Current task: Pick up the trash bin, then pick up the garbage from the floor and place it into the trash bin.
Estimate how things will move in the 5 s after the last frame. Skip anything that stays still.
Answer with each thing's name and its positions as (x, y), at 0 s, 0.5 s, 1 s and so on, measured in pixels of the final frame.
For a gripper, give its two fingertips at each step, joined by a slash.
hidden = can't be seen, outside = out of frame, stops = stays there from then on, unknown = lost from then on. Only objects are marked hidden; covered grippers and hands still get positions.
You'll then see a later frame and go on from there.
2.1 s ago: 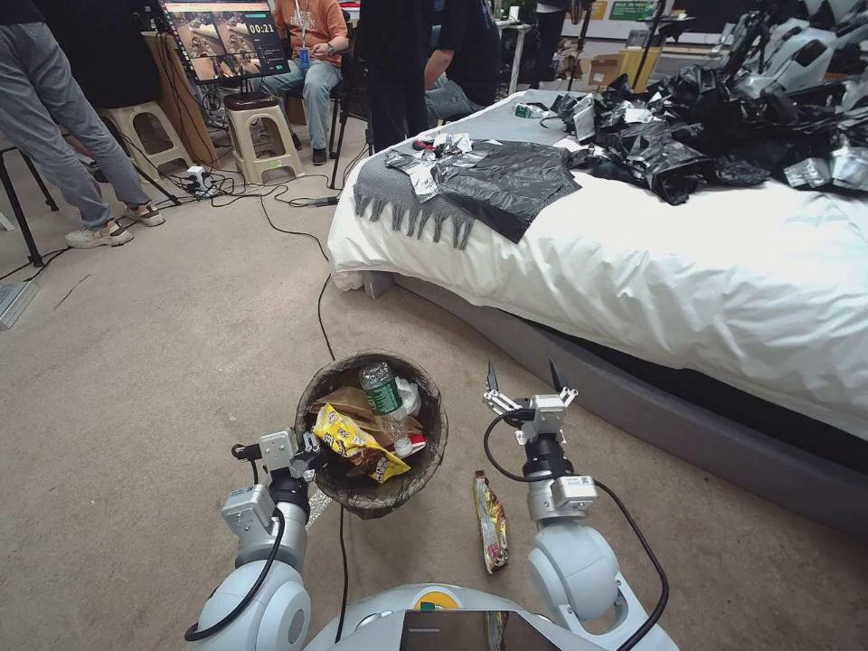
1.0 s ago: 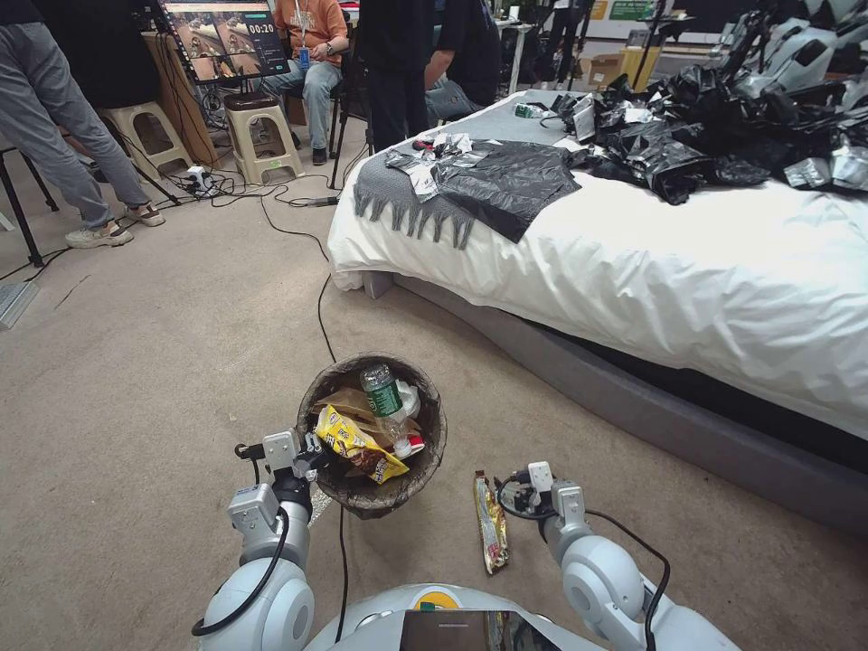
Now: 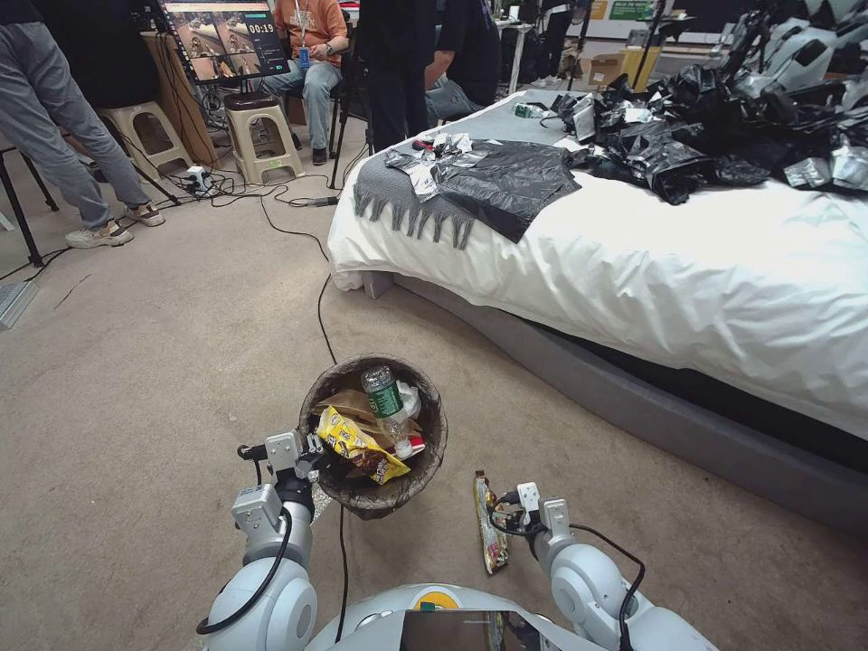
long gold foil snack wrapper: (491, 522) (491, 522) (489, 522) (487, 522) (490, 519) (490, 518) (492, 493) (474, 419) (446, 384) (404, 410) (393, 430)
robot's right gripper: (530, 498)/(486, 506) (525, 505)/(483, 513) (514, 507)/(473, 516) (490, 511)/(462, 517) (485, 514)/(480, 515) (484, 512)/(484, 512) (487, 485)/(487, 485) (468, 386)/(468, 387) (438, 354)/(438, 354) (397, 378)/(397, 378) (382, 394)/(382, 394)

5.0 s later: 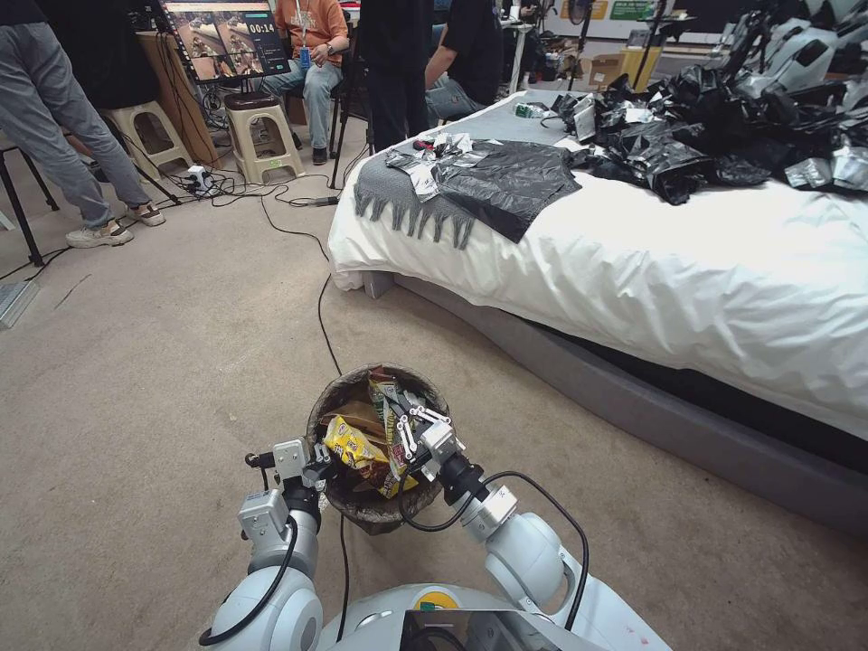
long gold foil snack wrapper: (393, 430) (395, 437) (395, 442) (397, 442) (393, 448) (392, 449) (389, 451) (386, 449) stops
robot's right gripper: (382, 394)/(382, 394) (380, 396)/(380, 397) (379, 403)/(378, 404) (390, 397)/(366, 417) (404, 392)/(358, 432) (404, 392)/(357, 433) (421, 361)/(367, 398) (498, 352)/(438, 365) (510, 355)/(452, 365) stops

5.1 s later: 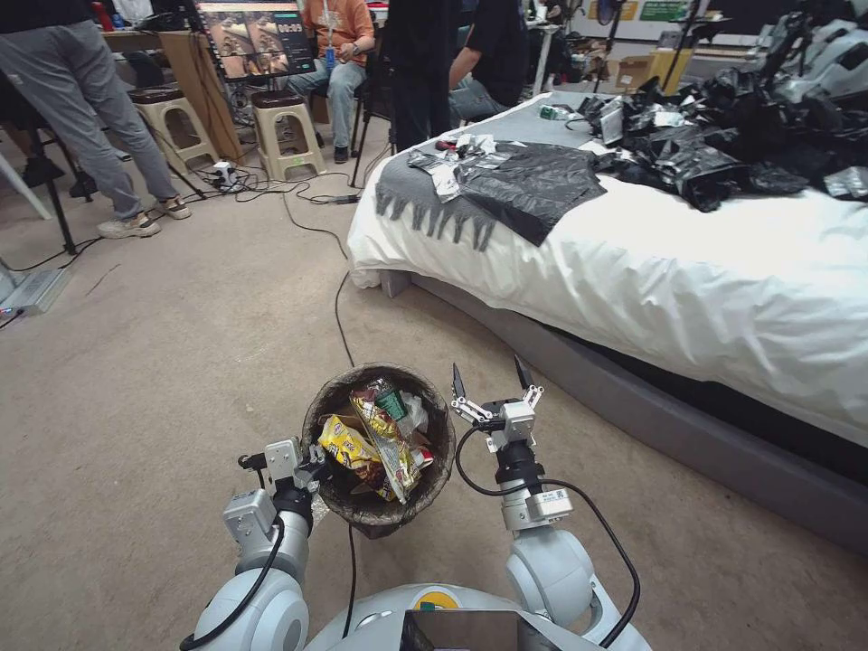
long gold foil snack wrapper: (385, 444) (384, 441) (383, 439) (381, 436) (382, 435) (382, 430) (380, 432) (375, 439) (370, 436) (372, 433) (375, 427)
robot's left gripper: (321, 427)/(321, 427) (320, 425)/(320, 424) (319, 423)/(319, 423) (319, 421)/(319, 421) (319, 419)/(320, 419) (321, 415)/(322, 415) (324, 424)/(324, 424) (323, 438)/(324, 438) (322, 443)/(327, 441) (314, 453)/(344, 439) (309, 453)/(352, 433)

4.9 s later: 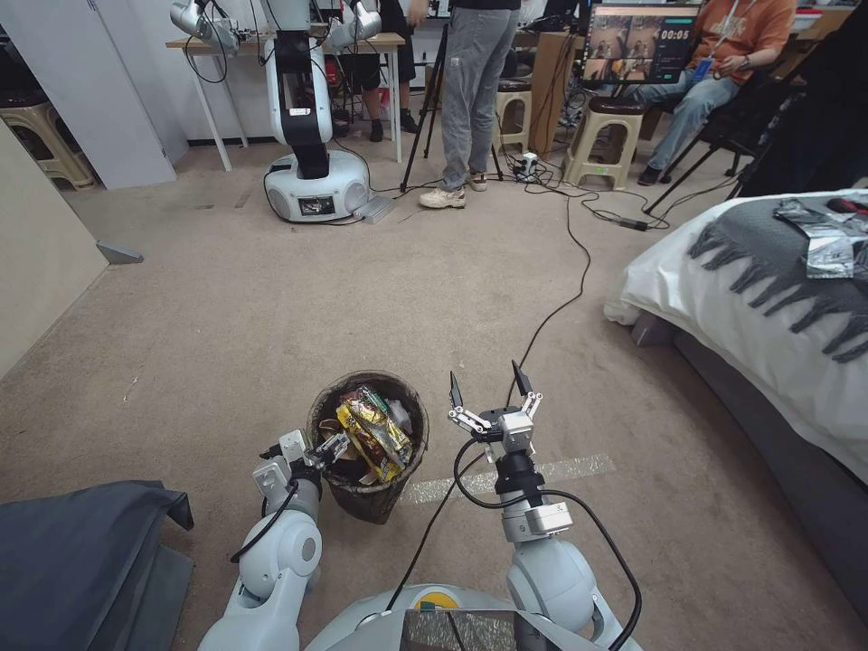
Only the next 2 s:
robot's left gripper: (309, 454)/(351, 435) (302, 458)/(349, 439) (298, 447)/(347, 428) (287, 405)/(342, 393) (277, 387)/(338, 385)
robot's right gripper: (509, 365)/(451, 376) (505, 363)/(447, 375) (505, 362)/(447, 374) (505, 362)/(448, 374) (526, 375)/(467, 382)

